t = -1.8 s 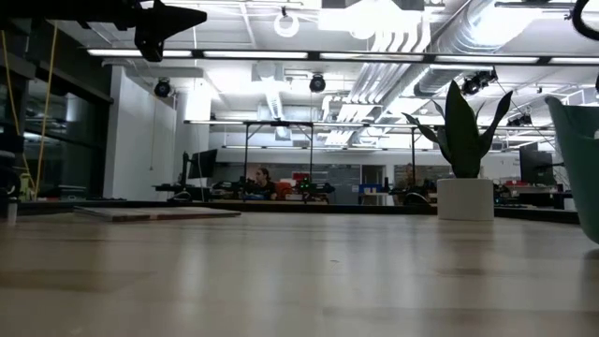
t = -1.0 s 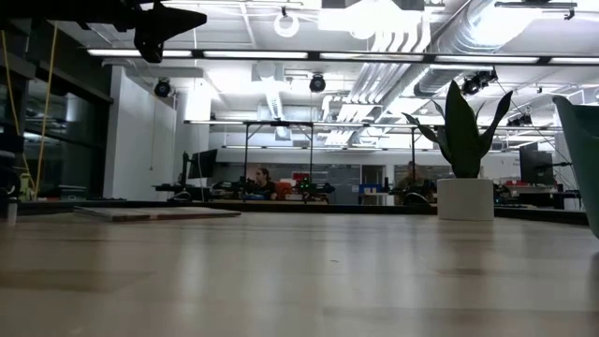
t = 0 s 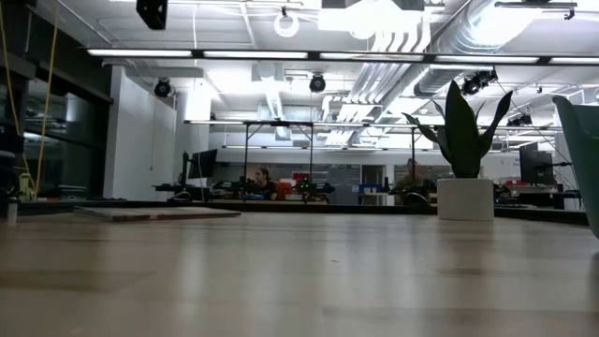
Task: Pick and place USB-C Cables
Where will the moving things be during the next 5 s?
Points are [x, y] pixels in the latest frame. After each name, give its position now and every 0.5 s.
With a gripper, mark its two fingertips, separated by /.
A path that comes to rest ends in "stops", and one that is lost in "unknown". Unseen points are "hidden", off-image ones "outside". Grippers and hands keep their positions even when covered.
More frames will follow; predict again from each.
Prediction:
robot's left gripper: outside outside outside outside outside [173, 13]/[173, 12] [161, 24]/[161, 24] [159, 47]/[159, 47] stops
robot's right gripper: outside outside/[487, 6] outside/[487, 2] outside/[489, 4] outside/[489, 4] outside/[488, 3] outside/[488, 3] outside/[488, 2] outside/[496, 9] [498, 38]/[498, 39] [483, 36]/[483, 36]

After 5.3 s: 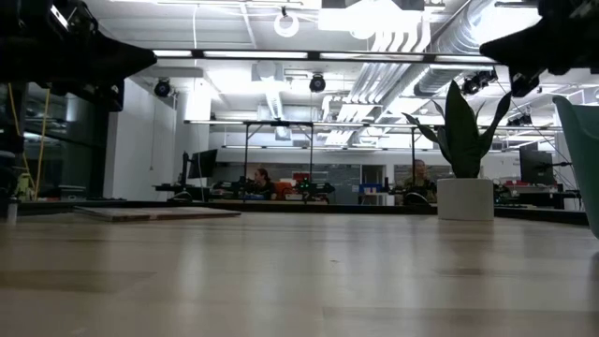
robot's right gripper: [480, 47]/[480, 47] [476, 73]/[476, 73] stops

